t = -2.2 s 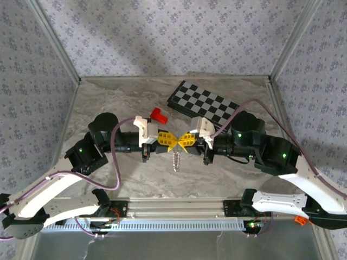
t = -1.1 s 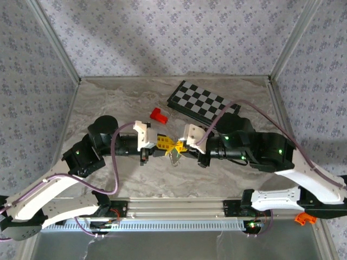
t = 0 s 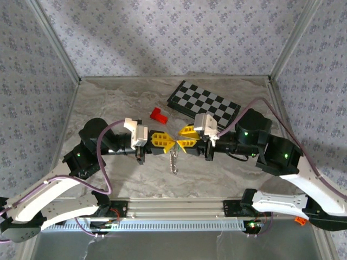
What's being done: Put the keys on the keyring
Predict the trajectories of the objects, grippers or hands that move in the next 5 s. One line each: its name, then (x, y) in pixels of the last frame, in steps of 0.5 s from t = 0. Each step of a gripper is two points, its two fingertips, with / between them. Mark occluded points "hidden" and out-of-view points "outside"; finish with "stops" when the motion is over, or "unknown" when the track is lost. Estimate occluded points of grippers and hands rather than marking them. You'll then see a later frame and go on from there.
metal keyring plate with small rings: (173, 156) (176, 155) (177, 153) (177, 157) (177, 160) (175, 154) (176, 156) (181, 158) (178, 161) (177, 159) (177, 157)
robot's left gripper: (174, 142)/(174, 142) (174, 142)/(174, 142) (174, 143)/(174, 143) (175, 139)/(176, 145) (174, 141)/(174, 146) (177, 146)/(177, 146) (179, 144)/(179, 144) stops
robot's right gripper: (178, 141)/(179, 134) (179, 143)/(180, 137) (178, 144)/(178, 143) (179, 143)/(179, 143) (181, 147)/(181, 147) (180, 147)/(180, 147) (182, 149)/(183, 144) (183, 147)/(184, 143) (182, 148)/(182, 146) (184, 150)/(185, 142) (181, 150)/(182, 143)

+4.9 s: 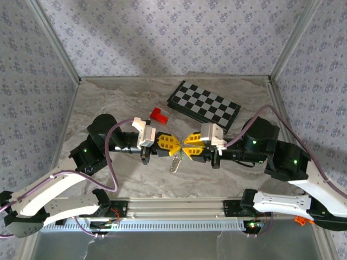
metal keyring plate with small rings: (177, 157) (177, 157) (177, 156) (175, 156) (181, 158) (181, 157) (180, 156) (180, 154) (180, 152) (178, 135) (184, 126)
key with green tag: (182, 153) (182, 153) (181, 152) (181, 151) (183, 147) (185, 145) (186, 144) (186, 142) (184, 139) hidden hidden
robot's left gripper: (180, 145)/(180, 145) (180, 145)/(180, 145) (180, 145)/(180, 145) (179, 145)/(179, 145) (179, 144)/(179, 144) (179, 146)/(179, 146) (181, 145)/(181, 145) (182, 146)/(182, 146) (178, 140)/(179, 151) (161, 132)/(172, 154) (157, 128)/(172, 146)
robot's right gripper: (183, 149)/(184, 142) (181, 150)/(182, 145) (182, 154)/(183, 145) (177, 156)/(179, 147) (181, 149)/(181, 148) (182, 146)/(182, 146) (185, 145)/(185, 145) (186, 144)/(186, 143) (183, 140)/(183, 140) (184, 124)/(184, 124) (184, 115)/(184, 115)

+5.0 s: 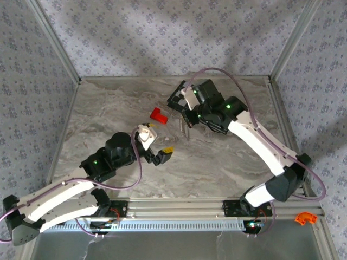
metal keyring plate with small rings: (184, 126) (176, 123) (171, 129) (168, 138) (174, 147) (181, 156) (183, 158) stops
robot's left gripper: (157, 128)/(172, 146) (157, 125)/(172, 141) (156, 125)/(171, 142) (156, 126)/(170, 143) (157, 128)/(172, 144) (158, 130)/(172, 145) (157, 130)/(171, 145) (156, 129)/(171, 144) (155, 130)/(170, 144) (139, 129)/(158, 139) (108, 126)/(130, 127)
robot's right gripper: (184, 115)/(184, 115) (176, 114)/(176, 114) (174, 121)/(174, 121) (179, 136)/(179, 136) (185, 154)/(185, 154) (193, 171)/(193, 171) (199, 178)/(199, 178) (199, 179)/(201, 178) (201, 177)/(207, 176) (203, 161)/(221, 158) (224, 140)/(245, 141)

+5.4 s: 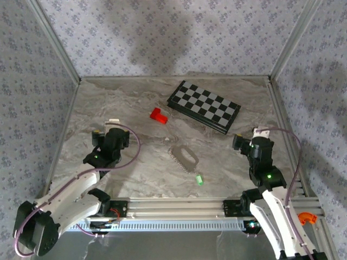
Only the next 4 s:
robot's left gripper: (99, 132)/(120, 131) (93, 135)/(114, 132) (97, 134)/(116, 132) (101, 125)/(120, 123) (98, 124)/(118, 123) (92, 129)/(111, 125) stops
robot's right gripper: (239, 136)/(261, 140) (246, 138)/(266, 144) (244, 139)/(263, 144) (243, 133)/(262, 138) (242, 131)/(261, 135) (241, 126)/(259, 130) (230, 124)/(249, 125) stops

